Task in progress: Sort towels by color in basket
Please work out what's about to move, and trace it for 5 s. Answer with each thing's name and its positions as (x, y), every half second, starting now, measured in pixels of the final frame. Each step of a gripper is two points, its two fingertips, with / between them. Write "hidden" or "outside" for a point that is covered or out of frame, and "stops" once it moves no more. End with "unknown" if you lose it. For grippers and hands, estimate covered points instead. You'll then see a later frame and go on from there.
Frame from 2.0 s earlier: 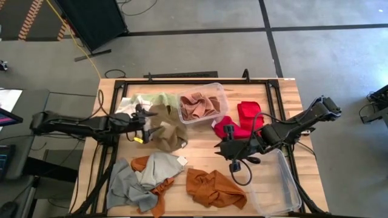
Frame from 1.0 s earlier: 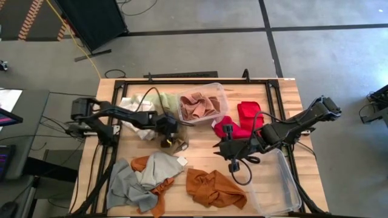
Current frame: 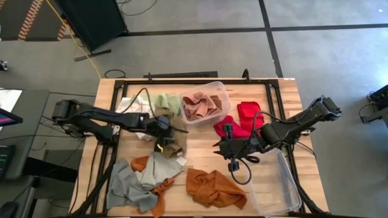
olive brown towel: (169, 131) (170, 132) (169, 133) (169, 133) (174, 121) (181, 105) (188, 93) (198, 94) (199, 103) stops
robot's left gripper: (176, 133)/(174, 141) (171, 144)/(166, 155) (170, 148)/(167, 154) (167, 150)/(167, 150) (166, 135)/(166, 135) (172, 106)/(172, 106) (178, 76)/(178, 76) (192, 81)/(192, 82) (198, 94)/(198, 94) (194, 96)/(194, 96) (197, 102)/(197, 103)
robot's right gripper: (214, 152)/(213, 146) (214, 153)/(213, 147) (214, 153)/(213, 147) (214, 153)/(213, 147) (208, 157)/(207, 152) (205, 155)/(204, 150) (207, 158)/(207, 153) (211, 162)/(211, 156) (217, 168)/(218, 163) (218, 167)/(218, 162) (216, 163)/(217, 157)

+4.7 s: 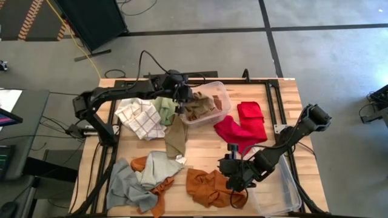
olive brown towel: (176, 136) (176, 136) (176, 136) (176, 136) (176, 137) (176, 138) (177, 139) (177, 139) (178, 138) (180, 128) (182, 118)
robot's left gripper: (195, 97)/(195, 97) (198, 104)/(197, 105) (194, 95)/(192, 105) (175, 100)/(173, 110) (166, 125)/(163, 134) (172, 128)/(169, 137) (179, 136)/(175, 144) (180, 139)/(176, 148) (177, 144)/(177, 145) (177, 136)/(176, 137) (180, 119)/(180, 119)
robot's right gripper: (218, 166)/(218, 161) (214, 154)/(216, 149) (211, 122)/(214, 117) (198, 107)/(199, 103) (196, 106)/(197, 102) (201, 109)/(203, 106) (200, 100)/(201, 97) (203, 106)/(204, 102) (202, 113)/(203, 108) (205, 120)/(205, 116) (206, 127)/(206, 123)

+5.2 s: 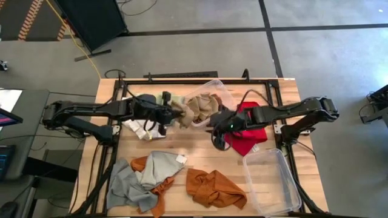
olive brown towel: (183, 114) (190, 108) (196, 102) (198, 99) stops
rust orange towel: (215, 189) (215, 189) (215, 189) (215, 189) (215, 189) (215, 189) (215, 189) (215, 189) (216, 182) (216, 174) (216, 166)
robot's left gripper: (183, 112)/(183, 113) (190, 104)/(190, 105) (202, 96)/(202, 97) (197, 98)/(197, 99) (196, 92)/(195, 99) (187, 98)/(185, 107) (174, 132)/(170, 140) (169, 156)/(166, 164) (166, 170)/(163, 179) (164, 173)/(162, 182) (165, 173)/(164, 183)
robot's right gripper: (206, 132)/(206, 127) (202, 147)/(203, 142) (203, 155)/(204, 151) (206, 151)/(208, 146) (212, 148)/(213, 143) (215, 171)/(215, 161) (212, 193)/(210, 181) (214, 198)/(210, 186) (214, 194)/(211, 186) (208, 186)/(208, 186) (218, 164)/(218, 164)

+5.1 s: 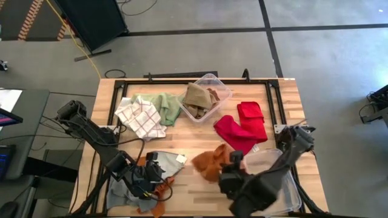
rust orange towel: (216, 164) (231, 171) (245, 178) (259, 185) (262, 185) stops
light gray towel: (160, 170) (160, 170) (160, 170) (160, 170) (160, 170) (160, 170) (160, 170) (160, 170) (161, 169) (164, 168) (170, 164)
dark gray towel: (129, 187) (129, 187) (129, 187) (129, 187) (129, 187) (129, 187) (129, 187) (129, 187) (129, 187) (132, 185) (137, 178)
rust orange towel: (153, 185) (153, 185) (153, 185) (153, 185) (153, 185) (153, 185) (153, 185) (153, 185) (153, 185) (156, 183) (162, 180)
robot's left gripper: (165, 173)/(163, 183) (166, 173)/(164, 183) (171, 172)/(169, 182) (173, 169)/(172, 179) (173, 168)/(172, 178) (173, 169)/(171, 179) (162, 170)/(161, 180) (152, 174)/(152, 183) (158, 172)/(157, 178) (168, 161)/(168, 161) (183, 144)/(183, 144)
robot's right gripper: (221, 164)/(221, 163) (251, 173)/(251, 173) (274, 173)/(273, 172) (268, 167)/(268, 166) (265, 170)/(264, 163) (264, 172)/(264, 160) (246, 183)/(244, 169) (224, 191)/(221, 178) (198, 184)/(195, 173) (178, 172)/(177, 161) (193, 162)/(192, 151)

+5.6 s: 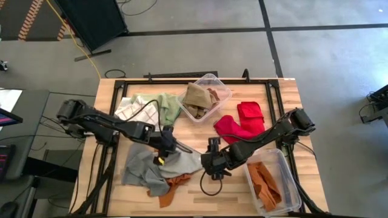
light gray towel: (178, 160) (177, 159) (176, 159) (176, 159) (177, 159) (178, 159) (179, 158) (184, 147) (190, 136) (193, 151) (195, 154)
robot's left gripper: (175, 146)/(174, 152) (155, 140)/(155, 148) (148, 154)/(147, 161) (149, 164)/(148, 171) (150, 167)/(148, 174) stops
robot's right gripper: (206, 163)/(206, 152) (206, 162)/(205, 151) (190, 168)/(188, 157) (178, 166)/(176, 155) (175, 164)/(172, 153) (173, 165)/(171, 158) (174, 158)/(174, 158) (182, 141)/(182, 141) (191, 136)/(191, 135) (203, 158)/(203, 158) (207, 165)/(207, 165)

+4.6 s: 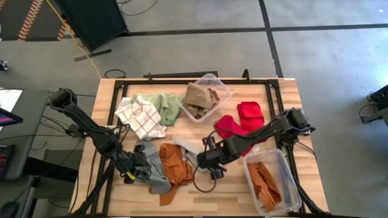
light gray towel: (193, 154) (195, 154) (195, 154) (195, 154) (196, 154) (195, 155) (195, 155) (195, 155) (194, 147) (197, 120) (203, 99)
robot's left gripper: (150, 167)/(148, 174) (150, 167)/(148, 174) (150, 167)/(148, 174) (150, 167)/(148, 174) (150, 167)/(148, 174) (150, 167)/(148, 174) (150, 167)/(148, 174) (150, 167)/(148, 174) (151, 164)/(149, 172) (154, 158)/(152, 165) (154, 156)/(152, 164)
robot's right gripper: (205, 161)/(205, 161) (207, 165)/(207, 165) (207, 165)/(207, 165) (208, 166)/(207, 166) (208, 167)/(208, 164) (204, 173)/(202, 160) (204, 172)/(203, 160) (203, 167)/(202, 165) (202, 157)/(202, 157) (202, 108)/(202, 107) (213, 100)/(213, 99)

